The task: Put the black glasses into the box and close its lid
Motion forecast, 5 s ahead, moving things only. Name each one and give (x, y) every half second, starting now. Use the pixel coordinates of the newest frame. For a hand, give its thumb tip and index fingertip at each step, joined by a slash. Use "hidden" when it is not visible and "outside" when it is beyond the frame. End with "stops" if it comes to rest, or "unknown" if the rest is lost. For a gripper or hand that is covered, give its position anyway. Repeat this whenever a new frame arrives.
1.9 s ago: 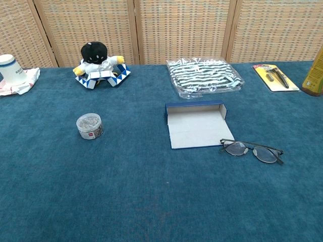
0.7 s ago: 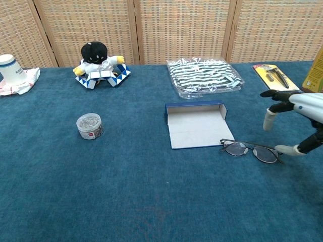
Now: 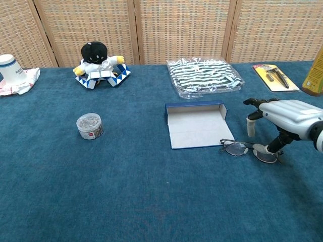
black glasses: (251, 151) (251, 151) (253, 154) (247, 145) (217, 116) (211, 119) (204, 119) (201, 119) stops
robot hand: (254, 146)/(251, 136) (250, 149)/(250, 141) (249, 150)/(252, 146) (243, 140)/(247, 137) (213, 113)/(217, 109) (207, 116)/(210, 112) (201, 117)/(203, 112) (200, 117)/(198, 107) (204, 120)/(192, 101) (217, 128)/(202, 107) (216, 144)/(201, 124)

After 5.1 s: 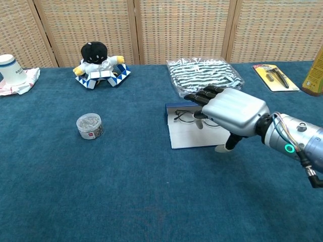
black glasses: (200, 118) (200, 118) (200, 118) (199, 115) (197, 112) (198, 112) (198, 111) (216, 126) (229, 136) (232, 142) (232, 144)
blue box with white lining: (199, 125) (199, 125) (198, 124) (197, 119) (195, 113) (195, 112) (197, 112) (217, 124) (231, 133) (233, 140) (232, 142)
robot hand: (216, 149)/(201, 128) (209, 147)/(196, 128) (207, 148)/(197, 131) (204, 140)/(198, 129) (199, 129)/(197, 124) (196, 126)/(197, 121) (207, 115)/(206, 111) (235, 117)/(234, 113) (251, 120)/(249, 117) (251, 131)/(247, 128) (246, 133)/(241, 131)

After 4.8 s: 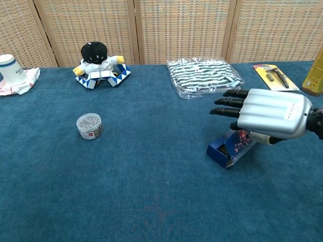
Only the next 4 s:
blue box with white lining: (233, 143) (230, 142) (227, 140) (227, 139) (228, 138) (228, 138) (233, 140) stops
robot hand: (249, 135)/(245, 133) (241, 132)/(237, 130) (234, 128)/(231, 127) (243, 128)/(212, 109) (253, 132)/(199, 101) (261, 146)/(205, 125) (251, 148)/(216, 133) (259, 148)/(216, 125) outside

